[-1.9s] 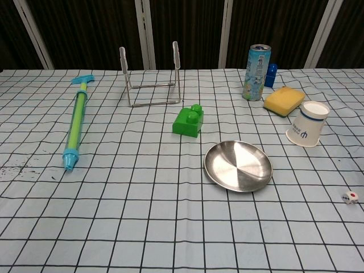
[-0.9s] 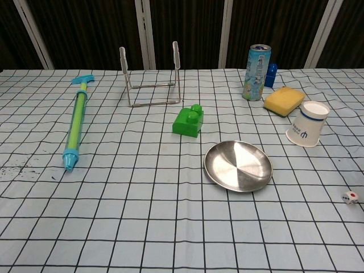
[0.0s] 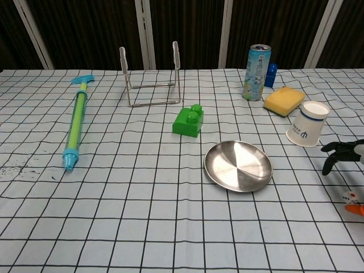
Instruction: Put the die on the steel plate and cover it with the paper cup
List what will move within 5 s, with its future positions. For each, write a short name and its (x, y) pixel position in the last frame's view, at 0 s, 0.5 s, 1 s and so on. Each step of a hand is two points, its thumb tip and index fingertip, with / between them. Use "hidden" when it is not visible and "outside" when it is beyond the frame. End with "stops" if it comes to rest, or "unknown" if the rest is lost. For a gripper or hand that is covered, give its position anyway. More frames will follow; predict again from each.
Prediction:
small white die: (350, 197) (350, 197) (350, 197) (350, 197) (350, 197) (350, 198) (348, 198) (343, 194) (327, 180) (272, 160) (232, 160)
robot hand with orange thumb tip: (346, 208)/(325, 173) (357, 214)/(339, 183) (358, 210)/(346, 186) (355, 209)/(346, 188) (355, 207)/(348, 188) (354, 207)/(348, 189) (351, 206)/(346, 188) (346, 203)/(345, 187) (329, 189)/(329, 174) (273, 168)/(273, 153) (234, 166)/(232, 152)

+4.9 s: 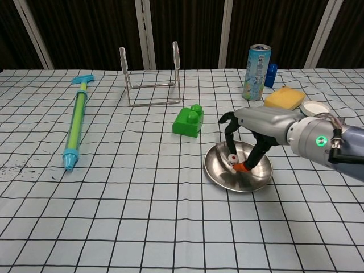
small white die: (233, 160) (229, 159) (223, 157) (219, 156) stops
white paper cup: (308, 124) (308, 124) (308, 124) (308, 124) (308, 124) (307, 124) (308, 125) (311, 127) (315, 128) stops
robot hand with orange thumb tip: (234, 167)/(233, 153) (233, 163)/(229, 149) (251, 132)/(240, 106) (274, 107)/(260, 78) (289, 111)/(276, 87) (302, 117)/(290, 95) (310, 121)/(299, 101) (313, 121)/(305, 104) (319, 122)/(311, 105) (321, 125)/(311, 109) (319, 126)/(310, 110)

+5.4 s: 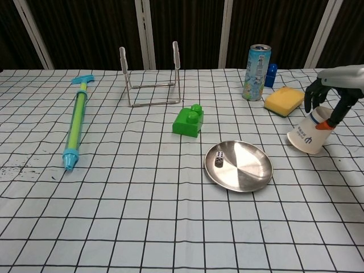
white paper cup: (311, 130) (283, 118) (264, 138) (241, 143) (237, 149) (240, 151) (242, 151) (243, 153) (240, 155) (237, 156) (230, 153)
robot hand with orange thumb tip: (316, 127)/(308, 111) (289, 115)/(278, 98) (271, 137)/(257, 118) (246, 144)/(233, 124) (240, 149)/(227, 131) (241, 152)/(224, 130) (251, 155)/(222, 122) (259, 157)/(233, 128) (253, 156)/(233, 132) (246, 156)/(230, 133) (238, 152)/(224, 129)

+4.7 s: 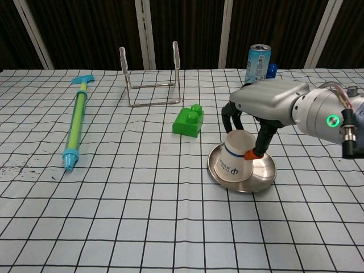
white paper cup: (235, 156) (227, 150) (242, 140) (255, 159) (232, 155) (244, 153) (241, 154) (223, 152) (232, 148) (234, 159) (258, 151)
round steel plate: (242, 167) (237, 163) (236, 159) (249, 161) (242, 174) (243, 161) (238, 157) (229, 162) (233, 161) (237, 167) (251, 165)
robot hand with orange thumb tip: (245, 156)/(230, 133) (234, 149)/(221, 126) (250, 139)/(237, 117) (266, 159)/(248, 134) (242, 154)/(227, 131) (255, 153)/(240, 129) (251, 154)/(236, 130) (232, 152)/(217, 128) (241, 148)/(227, 125) (242, 160)/(226, 136) (269, 151)/(254, 128)

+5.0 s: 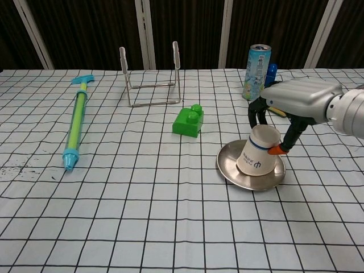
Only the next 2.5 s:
white paper cup: (258, 151) (234, 158) (227, 157) (255, 135) (288, 118) (301, 122)
round steel plate: (251, 165) (234, 169) (225, 172) stops
robot hand with orange thumb tip: (269, 151)/(254, 128) (244, 159)/(228, 134) (237, 158)/(221, 132) (264, 136)/(250, 111) (295, 118)/(285, 95) (308, 121)/(297, 100)

